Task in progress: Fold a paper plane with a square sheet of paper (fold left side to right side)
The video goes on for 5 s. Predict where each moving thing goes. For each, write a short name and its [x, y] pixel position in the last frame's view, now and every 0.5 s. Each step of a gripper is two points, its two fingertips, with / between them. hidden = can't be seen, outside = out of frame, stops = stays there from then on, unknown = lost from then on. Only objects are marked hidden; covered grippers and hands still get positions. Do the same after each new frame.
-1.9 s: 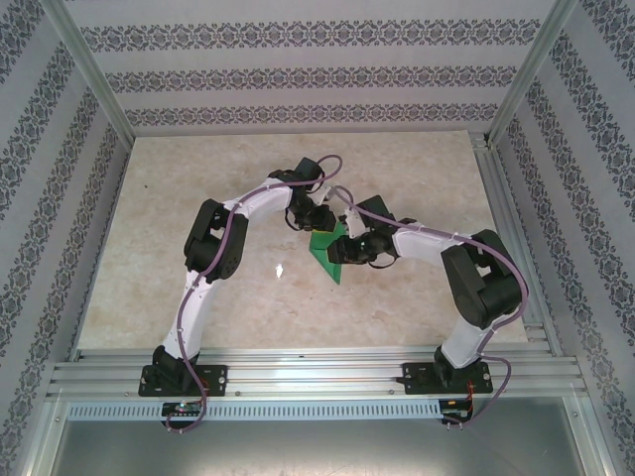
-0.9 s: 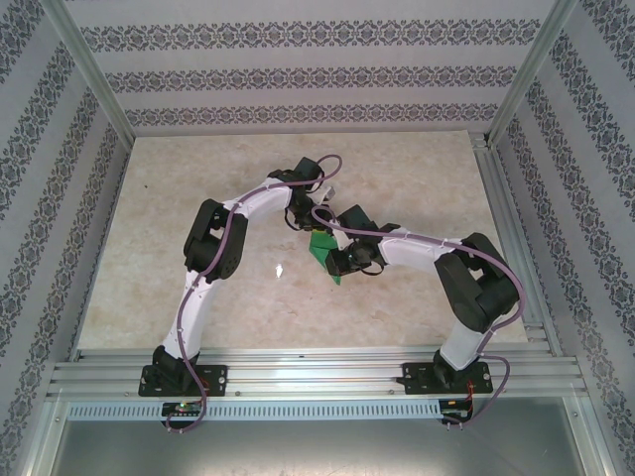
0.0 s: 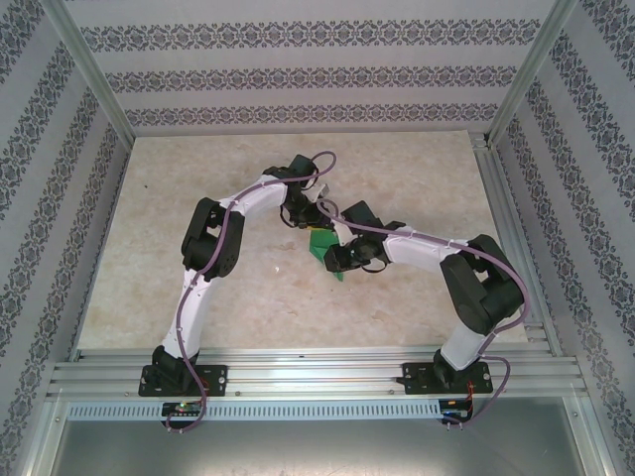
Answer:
robot's left gripper: [319, 229]/[326, 229] [318, 229]/[326, 229] [318, 229]/[326, 229] [318, 229]/[326, 229] [318, 229]/[326, 229] [318, 229]/[326, 229] [318, 229]/[326, 229] [318, 229]/[327, 229] [300, 204]/[312, 203] [305, 249]/[312, 246] [326, 243]/[331, 241]
robot's right gripper: [327, 266]/[331, 265] [325, 260]/[331, 259] [329, 254]/[329, 254] [333, 254]/[333, 254] stops

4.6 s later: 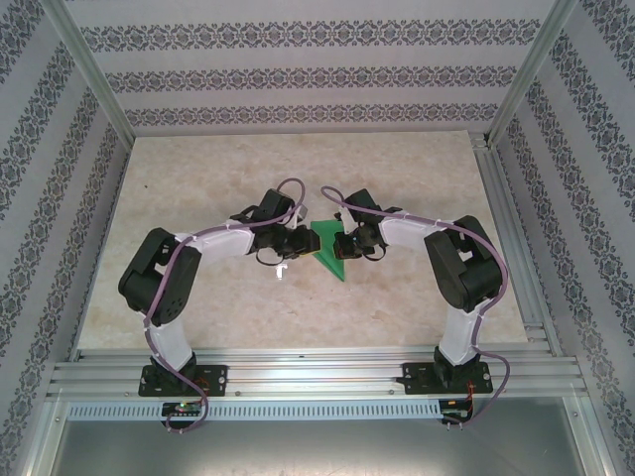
robot's left gripper: [313, 251]/[319, 249] [326, 247]/[331, 245] [325, 251]/[330, 249] [320, 256]/[325, 254] stops
robot's right gripper: [337, 255]/[337, 255] [336, 256]/[336, 256] [337, 256]/[337, 256] [337, 256]/[337, 256] [336, 256]/[337, 256] [340, 243]/[344, 243] [330, 270]/[330, 270] [332, 273]/[332, 273] [333, 276]/[333, 276] [336, 280]/[336, 280] [346, 288]/[346, 288]

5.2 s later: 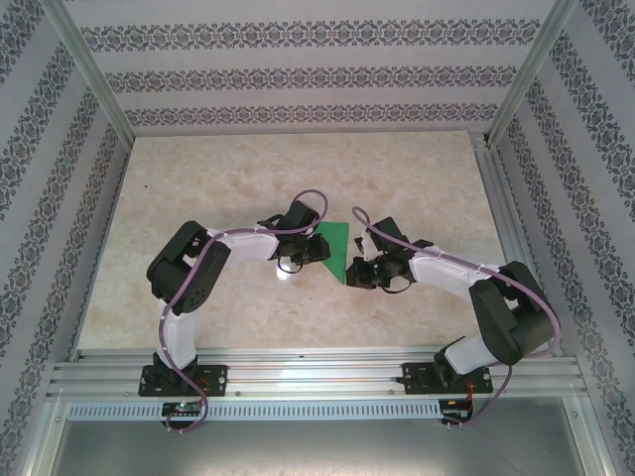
robot's left gripper: [321, 258]/[326, 256] [321, 258]/[326, 256] [308, 250]/[319, 247] [322, 267]/[325, 266] [330, 271]/[332, 271] [334, 272]/[337, 271] [333, 271]/[335, 271] [331, 270]/[333, 269] [319, 253]/[322, 251] [307, 241]/[310, 239] [309, 229]/[311, 229]

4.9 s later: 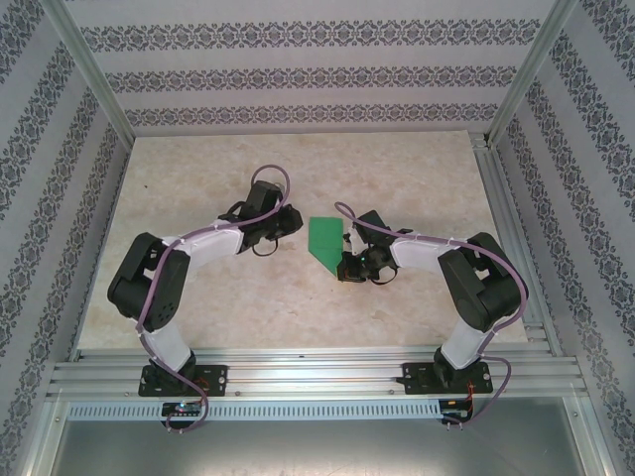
robot's left gripper: [297, 224]/[300, 222] [334, 263]/[335, 263] [328, 259]/[329, 259] [308, 243]/[310, 242] [275, 222]/[285, 218] [264, 257]/[279, 248] [289, 253]/[301, 245] [306, 244]/[316, 237] [315, 244]/[320, 240] [315, 244]/[317, 243] [304, 242]/[310, 239]
robot's right gripper: [339, 280]/[339, 280] [339, 280]/[339, 280] [339, 280]/[339, 280] [338, 280]/[338, 280] [339, 279]/[343, 279] [333, 242]/[337, 242] [336, 252]/[339, 252] [336, 253]/[339, 253] [336, 253]/[339, 253] [347, 242]/[353, 243] [357, 244]/[365, 245]

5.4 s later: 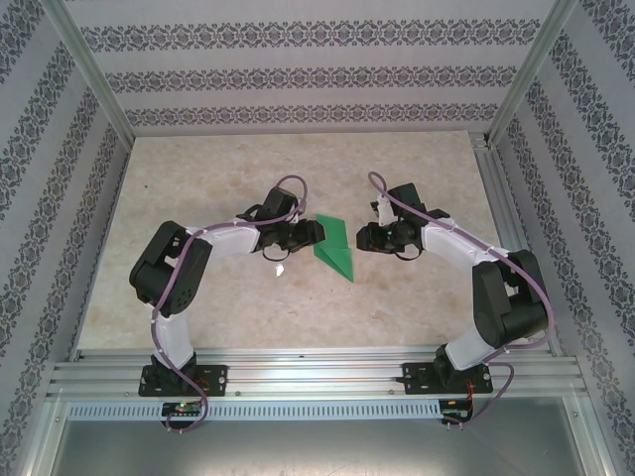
green paper sheet: [333, 245] [331, 245] [316, 244] [296, 246] [289, 265] [287, 266] stops
robot's left gripper: [312, 243]/[323, 238] [319, 243]/[321, 242] [307, 237]/[307, 237] [292, 235]/[292, 235] [286, 256]/[287, 256] [284, 256]/[284, 255] [281, 256]/[282, 255] [266, 258]/[279, 250] [246, 266]/[256, 257] [263, 271]/[265, 268] [273, 267]/[274, 265]
robot's right gripper: [357, 244]/[366, 246] [358, 249]/[367, 250] [360, 245]/[368, 246] [354, 250]/[362, 251] [314, 273]/[325, 270] [294, 290]/[306, 283] [292, 286]/[301, 280] [297, 287]/[300, 285] stops

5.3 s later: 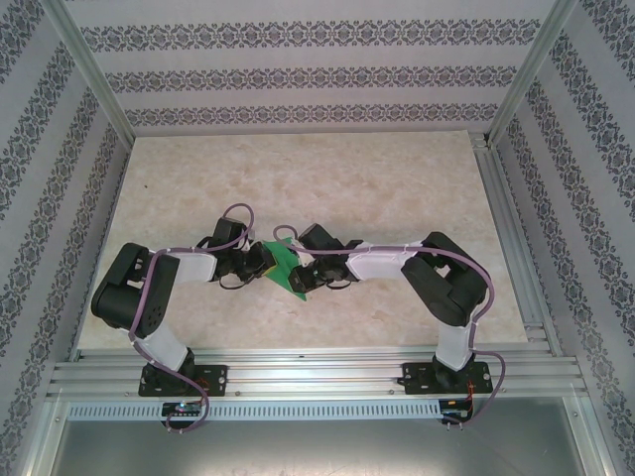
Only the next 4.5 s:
robot's left gripper: [275, 266]/[276, 265] [275, 266]/[276, 265] [274, 265]/[275, 264] [274, 265]/[275, 264] [262, 266]/[270, 261] [271, 220]/[272, 219] [287, 231]/[287, 230] [251, 230]/[253, 229] [273, 262]/[274, 261] [272, 266]/[273, 265]
robot's right gripper: [292, 286]/[296, 284] [290, 283]/[296, 282] [290, 275]/[298, 272] stops

